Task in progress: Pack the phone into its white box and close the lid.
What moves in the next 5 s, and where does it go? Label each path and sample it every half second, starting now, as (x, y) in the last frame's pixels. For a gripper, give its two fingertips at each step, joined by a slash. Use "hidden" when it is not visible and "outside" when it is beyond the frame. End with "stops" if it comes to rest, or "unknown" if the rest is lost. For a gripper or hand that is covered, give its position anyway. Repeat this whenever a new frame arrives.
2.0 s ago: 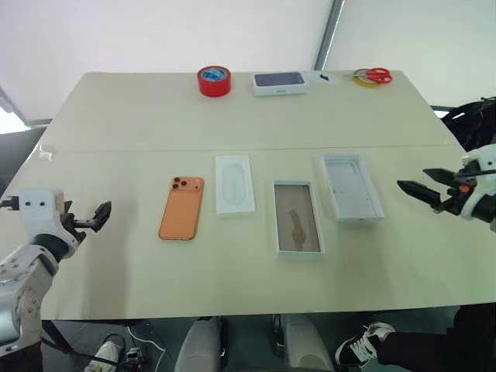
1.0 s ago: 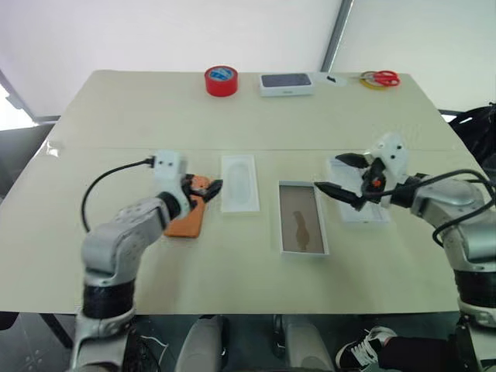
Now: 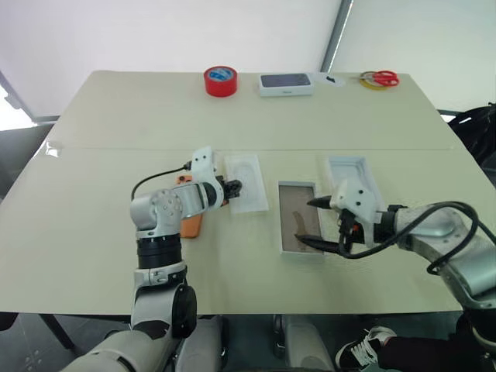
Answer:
white insert tray: (246, 183) (236, 176) (215, 168) (215, 154) (250, 173) (251, 184) (253, 189) (250, 190) (249, 190) (249, 190) (247, 204)
white box base with brown interior: (302, 219) (298, 218) (295, 216) (255, 191) (252, 190) (253, 190) (253, 190) (250, 191) (249, 191) (249, 191) (248, 206)
left gripper: (241, 183)/(239, 192) (223, 178)/(228, 185) (202, 168)/(205, 174) (201, 155)/(203, 161) (236, 172)/(239, 180) (238, 181)/(242, 190) (248, 179)/(248, 185) (202, 185)/(198, 190) (199, 213)/(181, 197) stops
right gripper: (295, 236)/(307, 203) (293, 248)/(303, 221) (288, 253)/(298, 234) (248, 234)/(248, 206) (277, 214)/(283, 182) (280, 210)/(288, 181) (277, 207)/(288, 178) (259, 178)/(261, 169) (236, 175)/(237, 170) (238, 196)/(239, 192) (239, 226)/(240, 222)

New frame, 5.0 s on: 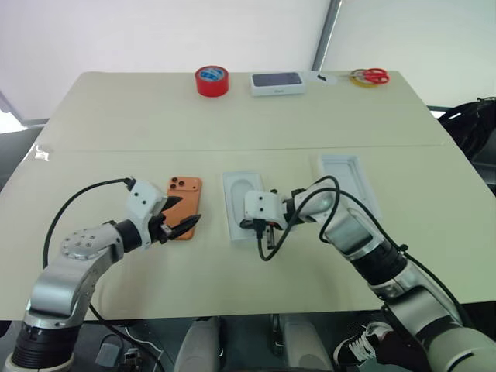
orange phone: (180, 208) (180, 208) (180, 208) (181, 207) (188, 204) (188, 203) (188, 201) (195, 189) (243, 195) (257, 198) (254, 202)
left gripper: (201, 215)/(183, 198) (196, 211)/(177, 195) (171, 205)/(167, 212) (191, 210)/(186, 215) (198, 209)/(194, 216) (197, 201)/(194, 209) (189, 200)/(185, 206) (193, 188)/(189, 195) (239, 194)/(236, 201) (253, 197)/(250, 204) (250, 184)/(249, 191)
right gripper: (239, 226)/(240, 222) (234, 186)/(235, 183) (205, 205)/(206, 202) (198, 215)/(198, 211) (198, 217)/(198, 213) (199, 216)/(199, 212) (204, 213)/(204, 209) (233, 188)/(234, 185) (274, 176)/(276, 173) (283, 184)/(284, 181) (285, 184)/(286, 181)

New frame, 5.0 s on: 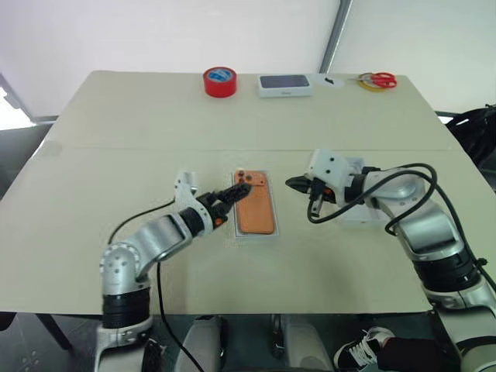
orange phone: (254, 202) (254, 203) (256, 203) (277, 206) (300, 211) (323, 216) (324, 217) (322, 216) (317, 214) stops
white insert tray: (255, 203) (256, 203) (257, 203) (278, 206) (301, 211) (324, 216) (325, 217) (323, 216) (318, 215) stops
white box base with brown interior: (255, 205) (256, 205) (257, 205) (278, 208) (301, 213) (324, 219) (325, 219) (323, 219) (318, 217) stops
white box lid with orange phone picture: (355, 190) (357, 190) (357, 190) (361, 191) (364, 191) (367, 191) (370, 192) (370, 189) (317, 153) (295, 178) (294, 193)
left gripper: (250, 184)/(249, 191) (200, 192)/(197, 198) (236, 208)/(234, 212) (247, 204)/(244, 208) (255, 201)/(253, 205) (264, 198)/(261, 202) (277, 200)/(279, 205) (278, 214)/(281, 220) (240, 179)/(243, 183) (261, 189)/(264, 193) (287, 195)/(290, 200)
right gripper: (285, 184)/(286, 181) (286, 183)/(287, 180) (277, 207)/(277, 203) (300, 207)/(302, 199) (326, 206)/(332, 195) (352, 206)/(361, 190) (346, 203)/(353, 201) (350, 198)/(353, 195) (305, 158)/(307, 156) (291, 178)/(293, 176) (318, 181)/(320, 179)

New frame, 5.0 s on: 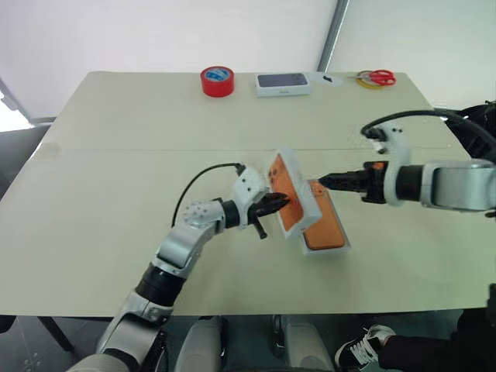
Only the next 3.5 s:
white box lid with orange phone picture: (294, 193) (295, 202) (294, 204) (306, 209) (317, 213) stops
left gripper: (287, 195)/(290, 200) (277, 181)/(280, 185) (271, 191)/(272, 195) (281, 200)/(282, 203) (290, 204)/(292, 208) (295, 204)/(298, 208) (302, 202)/(304, 206) (305, 201)/(308, 205)
right gripper: (318, 181)/(320, 179) (329, 182)/(330, 178) (320, 188)/(321, 183) (326, 191)/(327, 187) (333, 195)/(334, 191) (334, 205)/(335, 200) (330, 226)/(333, 223) (329, 238)/(331, 235)

